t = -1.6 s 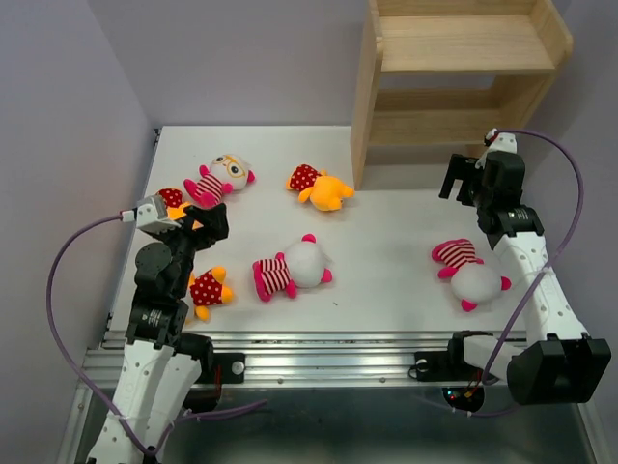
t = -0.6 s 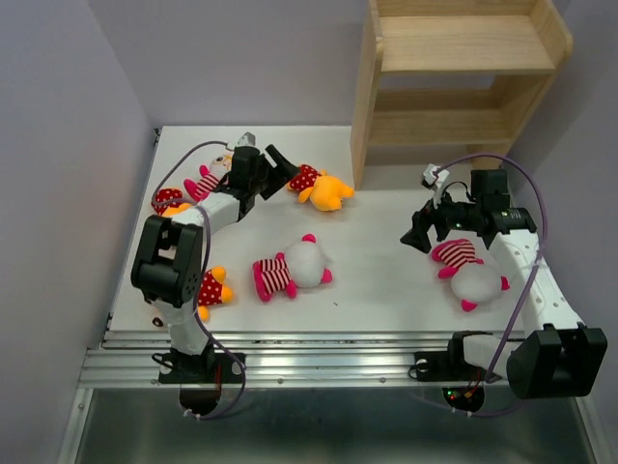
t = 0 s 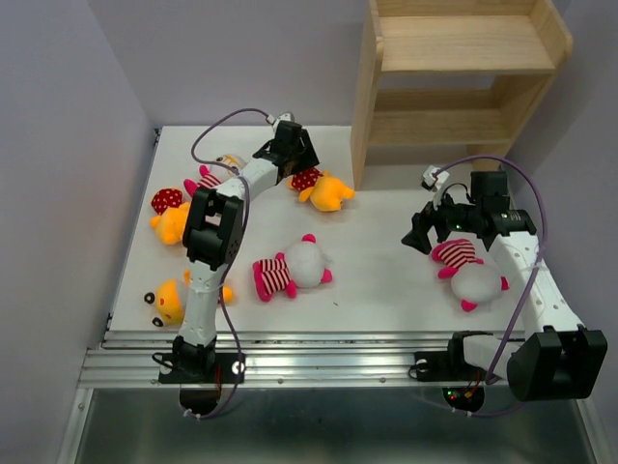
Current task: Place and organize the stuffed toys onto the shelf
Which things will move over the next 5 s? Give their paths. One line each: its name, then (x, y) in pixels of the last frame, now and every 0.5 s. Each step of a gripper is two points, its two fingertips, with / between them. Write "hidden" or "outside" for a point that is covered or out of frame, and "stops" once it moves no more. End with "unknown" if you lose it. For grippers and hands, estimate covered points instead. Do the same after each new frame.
orange polka-dot plush toy: (321, 188) (332, 200) (343, 213) (344, 219) (339, 218) (345, 221) (360, 225) (352, 252) (350, 253) (342, 249) (320, 220)
robot's left gripper: (298, 169)/(316, 162) (308, 188)/(308, 188) (329, 187)/(329, 187) (330, 192)/(330, 192) (324, 194)/(324, 194) (304, 204)/(328, 204) (286, 209)/(304, 208) (320, 237)/(335, 236) (348, 241)/(352, 241) (339, 236)/(339, 236) (311, 211)/(312, 210)
robot's right gripper: (401, 240)/(418, 217) (400, 240)/(417, 218) (385, 233)/(396, 213) (356, 233)/(367, 219) (348, 237)/(352, 229) (361, 225)/(361, 225) (378, 221)/(378, 221) (366, 241)/(366, 241) (363, 245)/(363, 245) (370, 258)/(366, 224) (356, 252)/(349, 215)

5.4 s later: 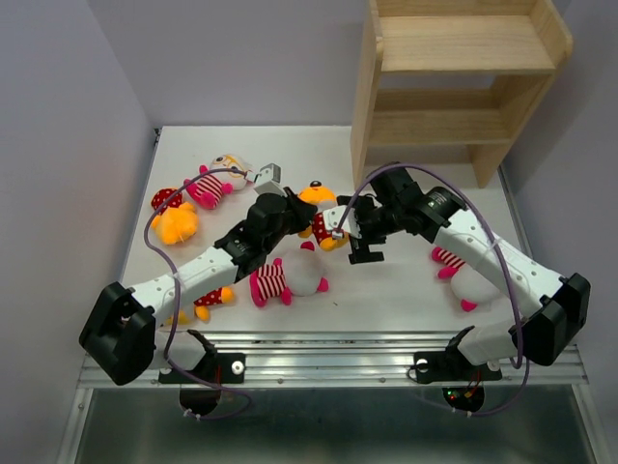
orange polka-dot plush toy: (321, 215) (320, 211) (316, 213) (364, 181) (405, 148) (395, 118) (391, 110) (391, 108) stops
robot's left gripper: (313, 207)/(315, 207) (315, 204)/(317, 203) (313, 206)/(315, 205) (270, 196)/(294, 188) (255, 207)/(282, 200) (250, 211)/(277, 205) (250, 215)/(276, 208) (250, 216)/(277, 208) (251, 218)/(278, 210) (230, 220)/(259, 207) (161, 231)/(180, 206)
robot's right gripper: (351, 257)/(343, 221) (343, 247)/(340, 217) (334, 233)/(334, 233) (375, 206)/(376, 204) (425, 175)/(426, 173) (410, 138)/(411, 136) (399, 131)/(400, 127) (390, 136)/(402, 114) (393, 133)/(411, 101) (390, 164)/(401, 129) (387, 222)/(393, 190)

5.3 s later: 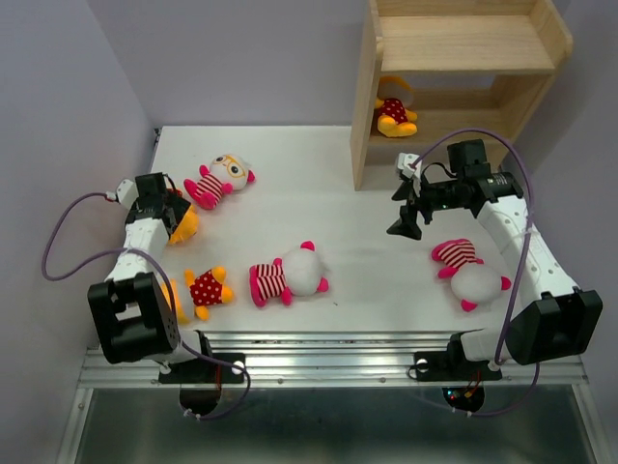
orange polka-dot plush toy: (174, 217) (181, 211) (274, 201) (343, 214) (353, 218) (356, 222) (373, 215) (410, 170) (439, 132) (458, 104) (450, 102)
pink striped plush with glasses: (220, 180) (223, 180) (231, 184) stops
robot's left gripper: (165, 233)/(180, 210) (184, 223)/(184, 223) (262, 215)/(262, 215) (326, 230)/(326, 230) (337, 234)/(337, 234) (336, 235)/(336, 235) (324, 231)/(341, 234) (286, 216)/(314, 218) (274, 218)/(302, 219) (271, 216)/(299, 216) (269, 217)/(296, 217)
robot's right gripper: (386, 230)/(391, 200) (388, 231)/(393, 199) (376, 230)/(377, 200) (354, 193)/(366, 177) (351, 195)/(364, 185) (358, 201)/(363, 196) (369, 199)/(369, 199) (420, 158)/(420, 158) (461, 116)/(461, 116) (458, 106)/(458, 106) (450, 103)/(450, 103)

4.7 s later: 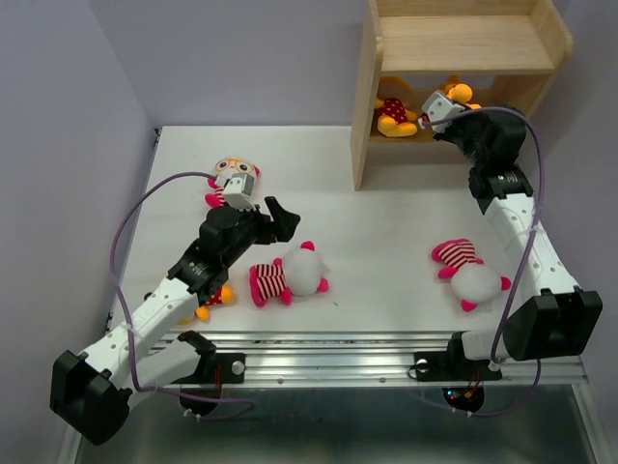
orange polka-dot plush toy: (452, 102) (449, 102) (445, 104) (442, 105) (442, 105) (438, 107) stops
orange polka-dot plush toy: (189, 297) (189, 297) (189, 297) (189, 297) (189, 297) (189, 297) (189, 297) (189, 297) (192, 290) (203, 272) (277, 216)
robot's left gripper: (270, 216)/(298, 216) (268, 217)/(296, 216) (268, 216)/(295, 216) (269, 219)/(296, 218) (271, 219)/(298, 218) (270, 220)/(297, 219) (258, 222)/(287, 218) (220, 262)/(240, 234) (207, 293)/(217, 261) (221, 266)/(221, 265) (289, 236)/(290, 236)
robot's right gripper: (453, 102)/(453, 102) (448, 108)/(448, 108) (438, 119)/(438, 119) (434, 125)/(434, 124) (426, 136)/(436, 123) (429, 142)/(448, 120) (428, 138)/(451, 104) (405, 231)/(410, 197) (396, 258)/(399, 229) (395, 257)/(398, 229) (372, 269)/(369, 240)

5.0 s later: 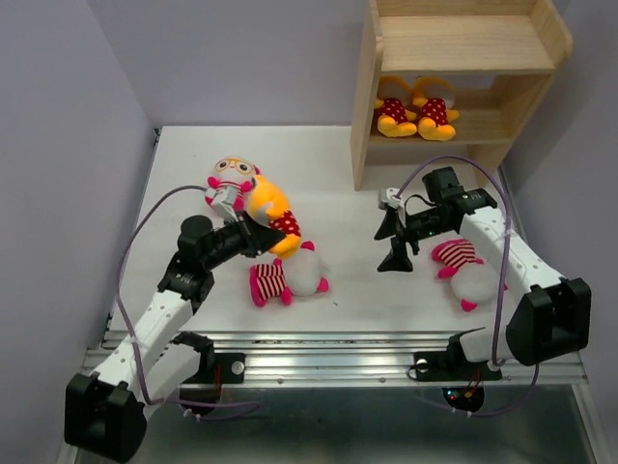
orange polka-dot plush toy: (273, 216) (322, 223) (327, 223) (329, 227) (336, 244) (340, 254) (335, 247) (321, 240) (319, 237) stops
robot's left gripper: (282, 233)/(283, 232) (329, 242)/(330, 242) (334, 242)/(334, 243) (324, 236)/(339, 245) (298, 224)/(316, 230) (318, 234)/(326, 240) (319, 232)/(319, 232) (297, 229)/(297, 229) stops
robot's right gripper: (376, 268)/(374, 240) (335, 230)/(348, 215) (329, 227)/(333, 225) (333, 230)/(336, 225) (341, 250)/(340, 244) (344, 259)/(342, 254) (341, 249)/(342, 232) (352, 245)/(345, 207) (348, 289)/(332, 254) (339, 271)/(331, 239) (340, 255)/(337, 231)

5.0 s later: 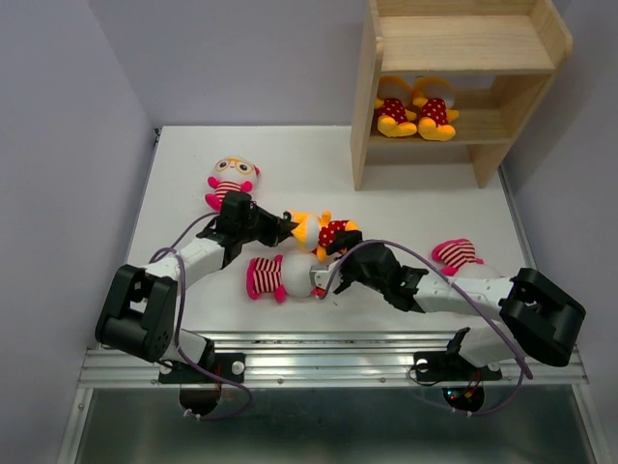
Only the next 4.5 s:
orange polka-dot plush toy: (321, 234) (318, 231) (321, 228) (365, 193) (402, 163) (439, 134) (472, 116) (489, 106) (484, 104) (478, 106)
robot's left gripper: (299, 226)/(299, 226) (294, 228)/(295, 223) (277, 224)/(287, 200) (244, 197)/(260, 184) (247, 205)/(265, 194) (249, 205)/(268, 195) (248, 204)/(266, 196) (248, 207)/(266, 198) stops
robot's right gripper: (340, 255)/(337, 231) (337, 237)/(337, 237) (345, 232)/(345, 232) (389, 203)/(389, 203) (425, 175)/(425, 175) (467, 145)/(467, 145) (490, 130)/(490, 130) (501, 109)/(501, 109) (487, 110)/(488, 110) (480, 109)/(493, 111)

